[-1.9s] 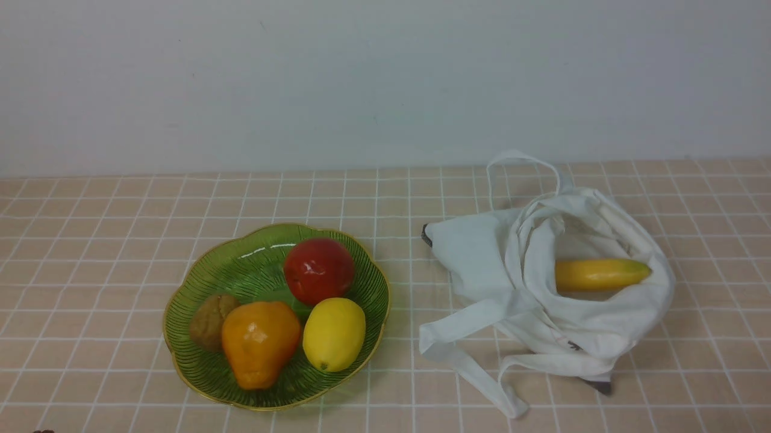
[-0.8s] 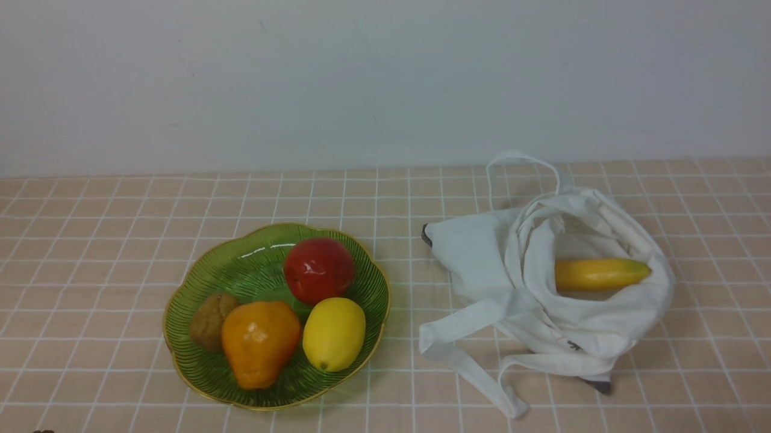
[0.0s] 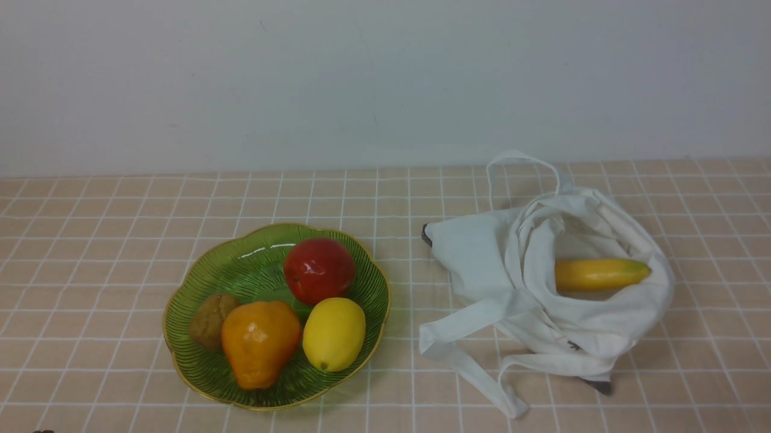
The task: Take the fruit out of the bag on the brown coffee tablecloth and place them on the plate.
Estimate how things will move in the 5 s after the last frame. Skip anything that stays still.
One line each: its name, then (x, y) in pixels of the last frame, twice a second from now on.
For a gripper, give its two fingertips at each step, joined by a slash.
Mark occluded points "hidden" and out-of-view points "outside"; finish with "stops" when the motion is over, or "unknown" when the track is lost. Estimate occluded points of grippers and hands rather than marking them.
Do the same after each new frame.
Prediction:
yellow banana: (572, 275) (572, 275) (572, 275) (572, 275) (572, 277) (569, 277) (566, 280) (564, 293) (579, 283) (607, 285) (675, 212)
white cloth bag: (553, 283) (553, 283) (553, 283) (553, 283) (554, 284) (554, 285) (555, 286) (556, 289) (559, 293) (554, 303) (555, 307)
robot's right gripper: outside outside outside (671, 246)/(673, 247) (579, 284)/(617, 298) (588, 252)/(632, 276) (582, 258)/(624, 287) (592, 262)/(625, 290) (607, 219)/(626, 230) (627, 201)/(651, 202) (723, 149)/(751, 149)

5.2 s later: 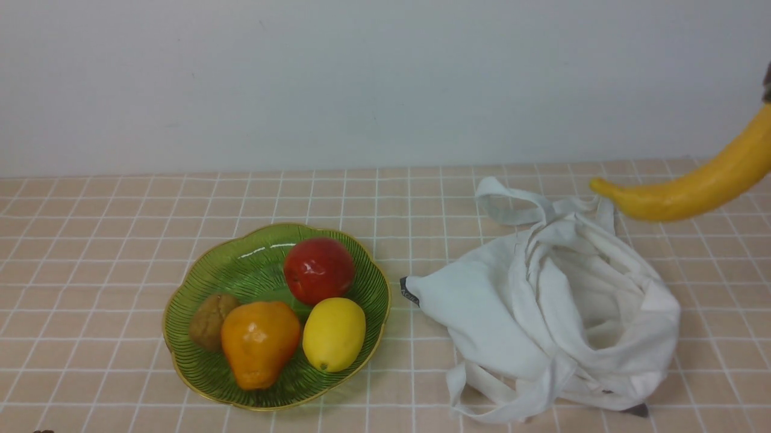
yellow banana: (702, 183) (489, 236) (304, 285) (295, 312) (287, 338) stops
yellow lemon: (334, 334) (334, 334) (334, 334) (339, 328) (345, 321) stops
robot's right gripper: outside (539, 98)/(564, 99) (323, 171)/(348, 169) (307, 238)/(329, 234) (296, 239)/(344, 231) (321, 166)/(376, 158) outside outside outside outside outside

